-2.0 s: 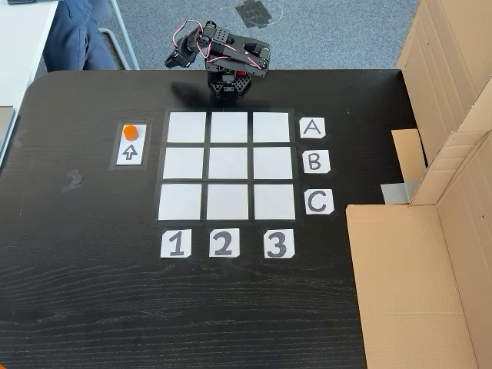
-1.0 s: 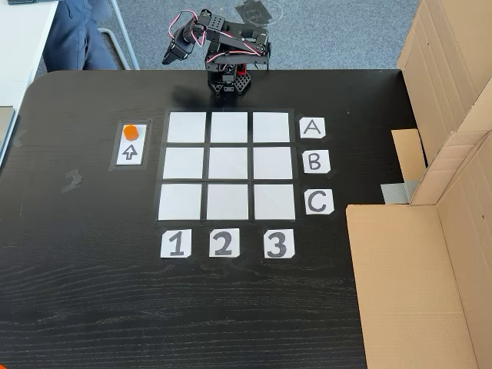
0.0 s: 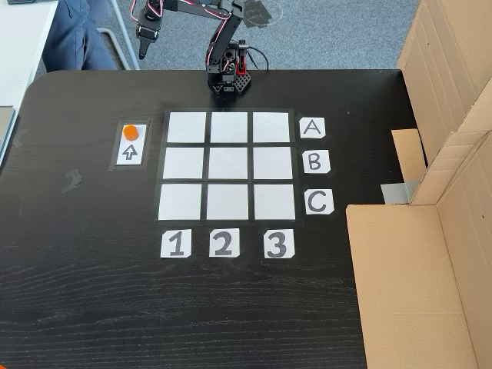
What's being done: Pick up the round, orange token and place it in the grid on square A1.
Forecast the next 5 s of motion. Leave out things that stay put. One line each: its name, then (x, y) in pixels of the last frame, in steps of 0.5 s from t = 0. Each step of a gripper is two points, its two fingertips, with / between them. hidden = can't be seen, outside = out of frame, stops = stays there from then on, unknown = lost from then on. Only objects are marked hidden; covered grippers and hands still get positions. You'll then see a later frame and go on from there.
gripper: (144, 50)/(142, 58) (140, 73)/(139, 84) (138, 92)/(138, 106) (132, 107)/(131, 122) (132, 117)/(133, 133) (132, 123)/(133, 139) (131, 128)/(132, 144) (129, 131)/(129, 142) (129, 131)/(128, 142) (129, 131)/(129, 147) (131, 134)/(131, 149)

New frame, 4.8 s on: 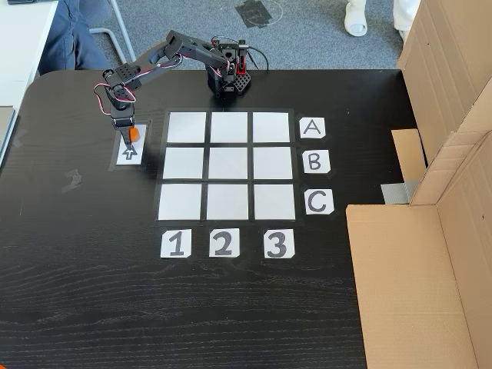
round orange token: (132, 135) (133, 135) (133, 135) (131, 131) (128, 119) (133, 109) (168, 108) (180, 117) (186, 122) stops
gripper: (130, 133)/(130, 148) (131, 134)/(131, 149) (131, 134)/(131, 149) (135, 132)/(135, 147) (135, 130)/(135, 137) (132, 105)/(131, 111) (175, 109)/(177, 116) (186, 117)/(189, 124) (186, 122)/(189, 129) (186, 123)/(189, 130) (184, 122)/(189, 133)

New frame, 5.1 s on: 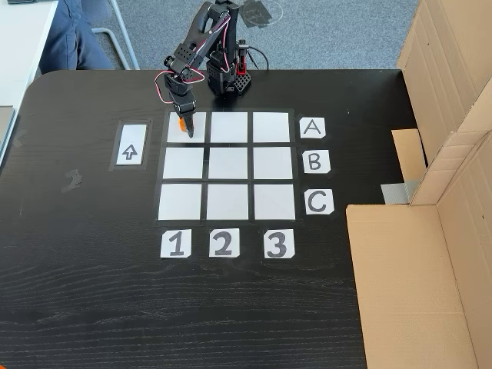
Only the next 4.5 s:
gripper: (183, 122)/(190, 136) (166, 113)/(173, 133) (134, 77)/(130, 94) (146, 63)/(143, 71) (157, 65)/(155, 69) (164, 73)/(163, 73) (168, 74)/(168, 74) stops

